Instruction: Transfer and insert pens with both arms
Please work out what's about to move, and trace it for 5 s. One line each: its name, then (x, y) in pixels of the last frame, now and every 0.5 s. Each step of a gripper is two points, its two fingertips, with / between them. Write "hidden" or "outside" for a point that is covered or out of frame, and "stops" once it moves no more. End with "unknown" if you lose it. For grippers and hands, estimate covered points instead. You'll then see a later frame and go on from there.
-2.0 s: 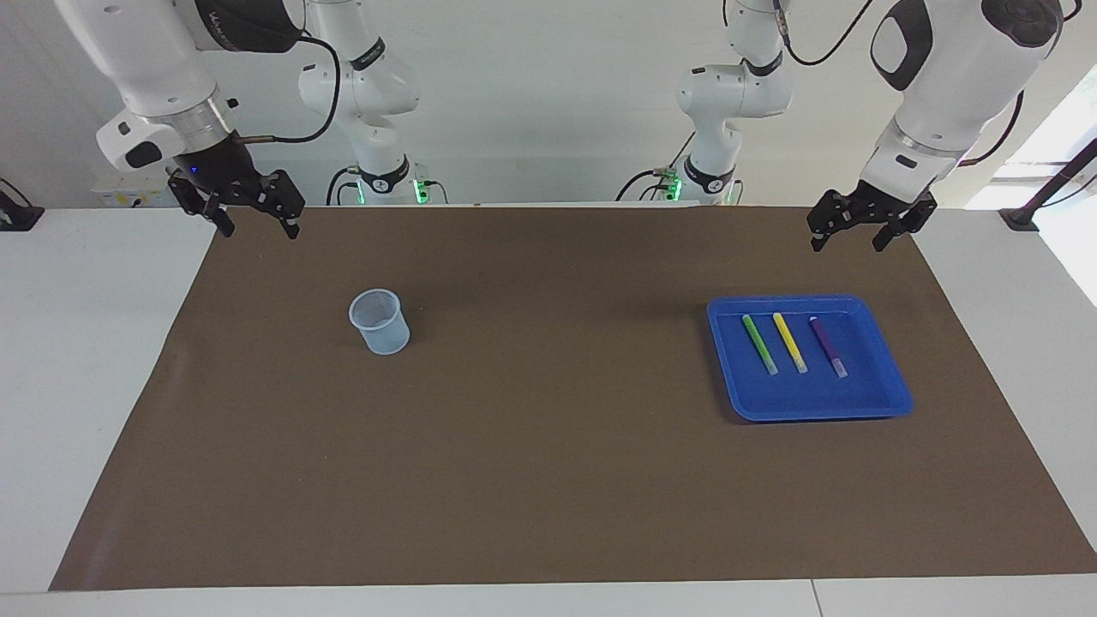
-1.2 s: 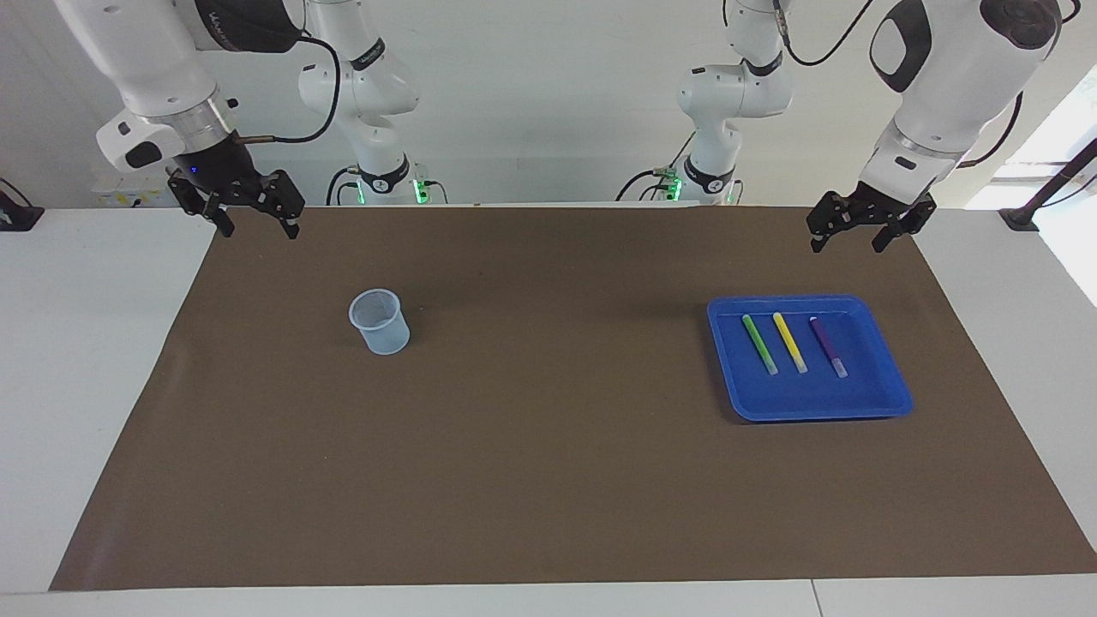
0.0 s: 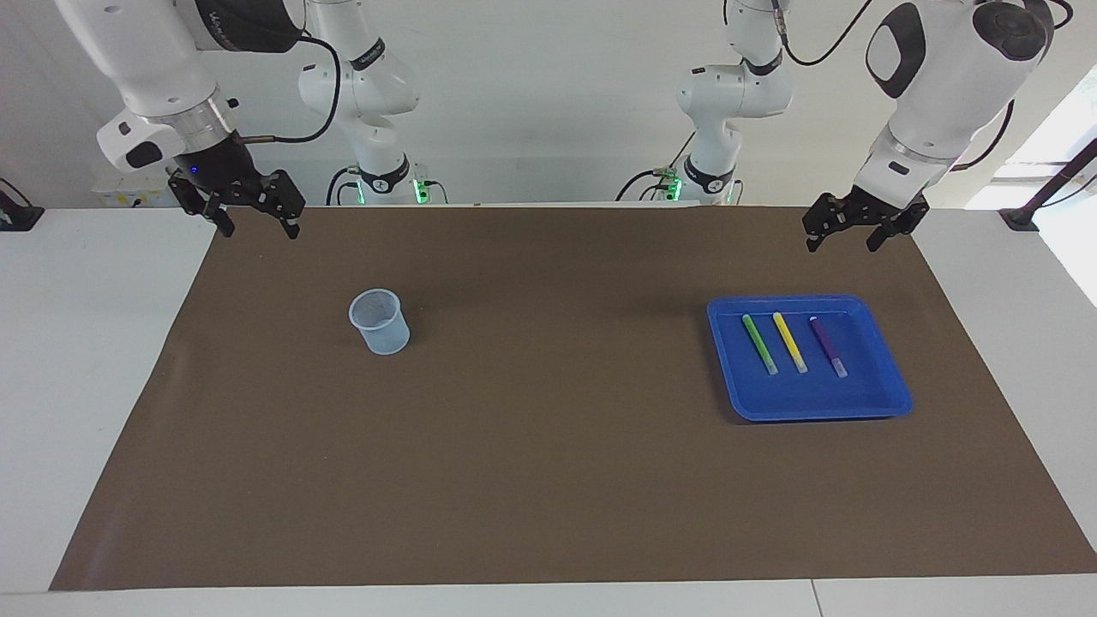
purple pen: (828, 346) (828, 346) (828, 346) (828, 346) (828, 346) (828, 346) (828, 346) (825, 348) (817, 341) (785, 304) (751, 268)
robot's left gripper: (811, 246)/(866, 245) (814, 267)/(864, 265) (816, 307)/(861, 306) (816, 330)/(860, 329) (807, 344)/(846, 344) (808, 346)/(843, 346) (815, 348)/(839, 348) (821, 351)/(828, 351) (819, 347)/(827, 347) (796, 313)/(803, 311) (735, 263)/(739, 258)
robot's right gripper: (232, 232)/(293, 234) (233, 232)/(294, 234) (233, 232)/(294, 234) (233, 232)/(294, 234) (233, 232)/(294, 234) (231, 232)/(293, 234) (232, 233)/(294, 234) (238, 231)/(300, 232) (248, 230)/(310, 230) (306, 223)/(366, 215) (384, 217)/(430, 203)

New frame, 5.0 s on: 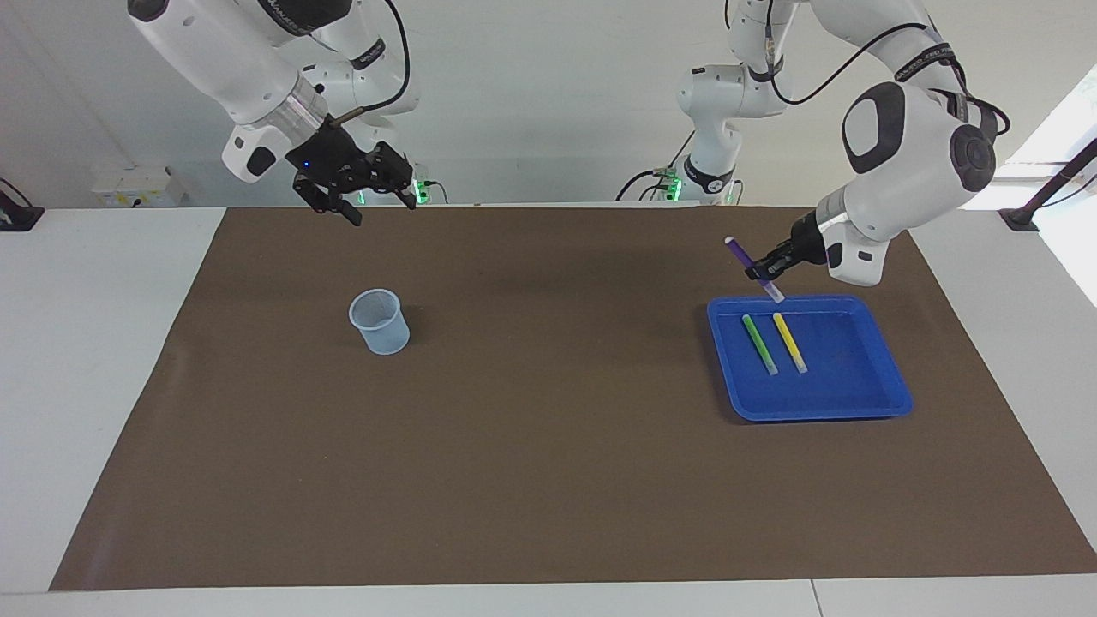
purple pen: (754, 269) (677, 236) (628, 230) (604, 224) (596, 221) (595, 221) (595, 221) (595, 221) (595, 221) (592, 223) (570, 230)
robot's left gripper: (737, 265)/(741, 260) (674, 241)/(676, 234) (612, 232)/(612, 224) (599, 230)/(599, 221) (594, 228)/(594, 220) (594, 228)/(594, 220) (594, 229)/(594, 221) (593, 229)/(593, 221) (593, 229)/(593, 221) (594, 232)/(593, 216) (603, 242)/(602, 198)
robot's right gripper: (380, 218)/(427, 204) (451, 205)/(486, 195) (533, 196)/(570, 186) (553, 203)/(589, 191) (556, 209)/(582, 201) (557, 209)/(582, 201) (571, 205)/(582, 201) (573, 204)/(581, 201) (573, 204)/(581, 202) (571, 206)/(579, 203) (540, 216)/(548, 214)

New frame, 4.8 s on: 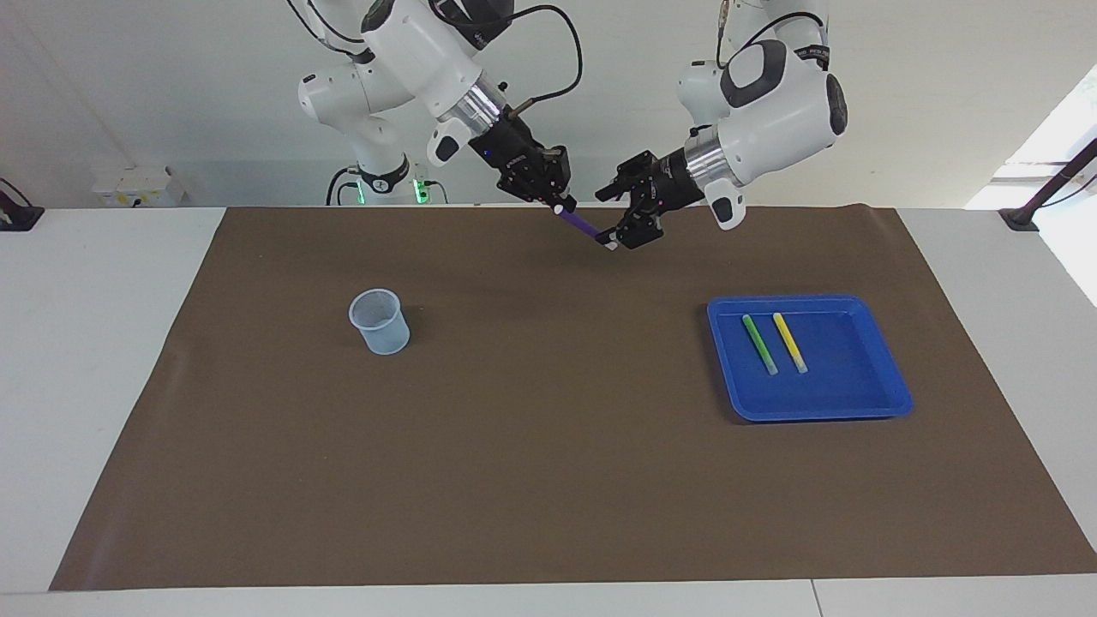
purple pen: (586, 228) (534, 234) (400, 262) (361, 279) (359, 291) (373, 315) (382, 333) stops
robot's left gripper: (600, 241)/(599, 200) (604, 242)/(602, 197) (605, 244)/(603, 199) (612, 247)/(620, 211) (684, 257)/(713, 239) (750, 288)/(792, 285) (768, 324)/(813, 328) (770, 336)/(814, 340) (774, 344)/(812, 348) (790, 350)/(801, 351) (792, 346)/(799, 346)
robot's right gripper: (561, 212)/(569, 210) (476, 226)/(486, 223) (384, 241)/(395, 238) (344, 267)/(355, 264) (345, 274)/(354, 273) (336, 273)/(365, 269) (344, 251)/(396, 236) (400, 228)/(443, 214) (475, 215)/(510, 207) (512, 214)/(543, 207) (511, 215)/(543, 207)

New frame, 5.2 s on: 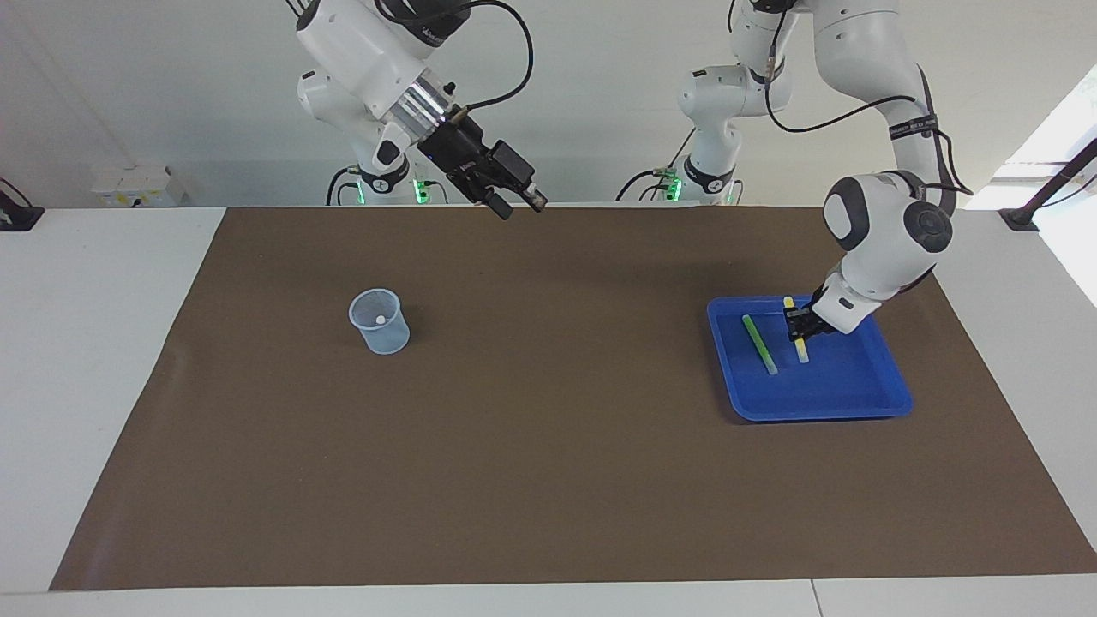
yellow pen: (795, 329) (772, 296) (694, 251) (656, 231) (633, 225) (615, 221) (614, 222) (611, 224) (535, 242) (402, 270) (354, 284)
robot's left gripper: (794, 336)/(802, 335) (749, 293)/(753, 289) (678, 250)/(679, 243) (627, 235)/(627, 227) (620, 232)/(620, 224) (621, 233)/(621, 225) (620, 233)/(620, 225) (620, 239)/(619, 222) (658, 261)/(654, 218) (728, 277)/(739, 246) (760, 306)/(794, 293)
robot's right gripper: (511, 215)/(543, 208) (513, 214)/(544, 207) (541, 212)/(575, 202) (575, 219)/(611, 208) (581, 217)/(616, 206) (592, 219)/(611, 213) (598, 217)/(606, 215) (595, 218)/(602, 216) (491, 232)/(501, 230) (345, 262)/(355, 258) (347, 277)/(358, 273)

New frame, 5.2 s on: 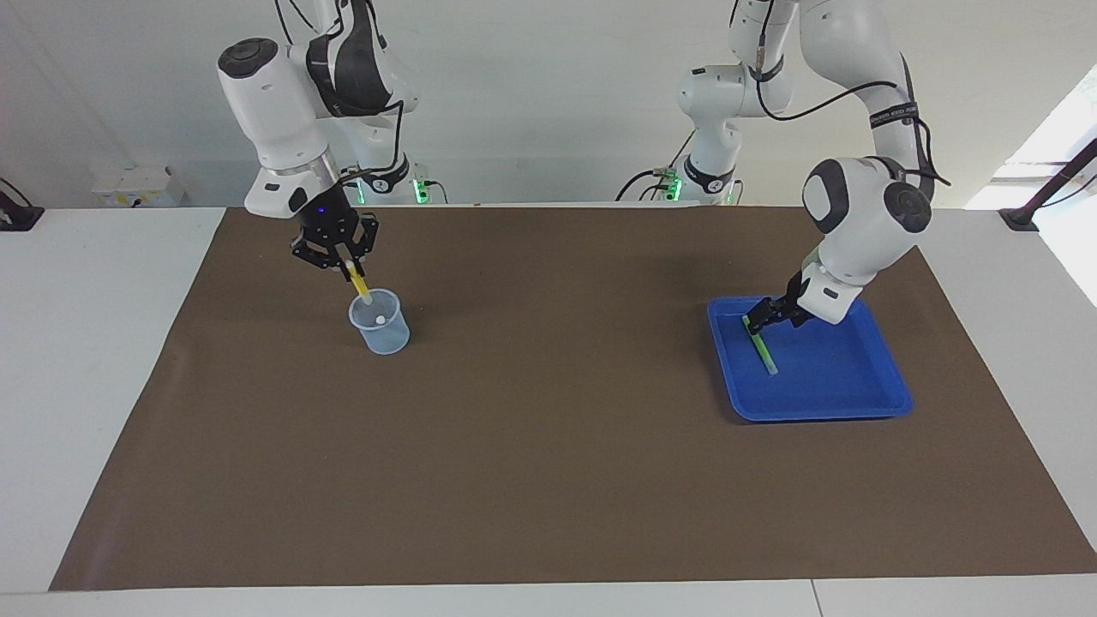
yellow pen: (360, 286) (382, 328) stops
green pen: (759, 344) (759, 344) (759, 344) (759, 341) (757, 326) (734, 287) (668, 242) (620, 227) (612, 226) stops
robot's left gripper: (755, 331)/(794, 323) (741, 351)/(780, 347) (744, 353)/(768, 351) (755, 354)/(763, 353) (759, 332)/(766, 330) (722, 282)/(726, 276) (659, 240)/(660, 232) (625, 239)/(625, 231) stops
robot's right gripper: (350, 277)/(361, 273) (347, 278)/(381, 264) (358, 244)/(409, 219) (450, 216)/(487, 206) (518, 205)/(548, 200) (533, 200)/(565, 194) (562, 207)/(596, 198) (564, 209)/(598, 200) (585, 213)/(612, 205) (592, 214)/(607, 210) (595, 215)/(602, 213)

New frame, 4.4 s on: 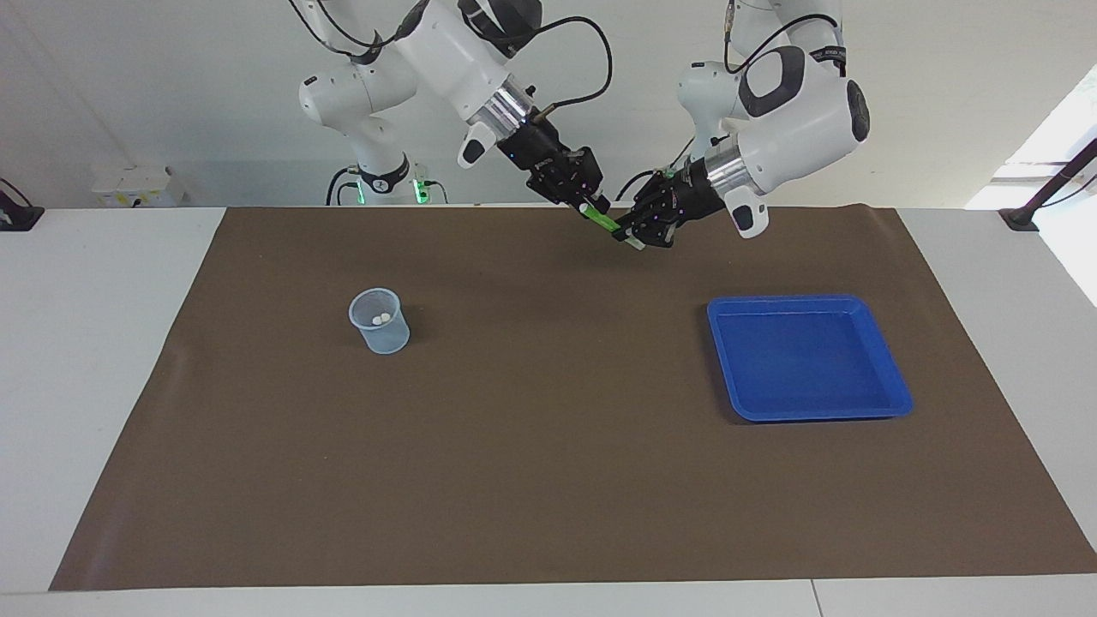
green pen: (612, 226) (607, 227) (602, 228) (488, 239) (367, 263) (373, 290) (380, 310) stops
robot's left gripper: (617, 237)/(617, 230) (619, 238)/(619, 231) (619, 242)/(619, 225) (627, 251)/(627, 210) (633, 255)/(635, 215) (642, 258)/(642, 218) (665, 269)/(676, 236) (740, 272)/(775, 251) (800, 220)/(857, 219) stops
robot's right gripper: (592, 214)/(607, 209) (595, 215)/(602, 213) (589, 216)/(596, 215) (470, 220)/(479, 217) (346, 249)/(356, 244) (360, 269)/(368, 263) (355, 272)/(370, 262) (332, 271)/(378, 241) (276, 245)/(334, 222) (254, 234)/(316, 224) (232, 240)/(296, 238)

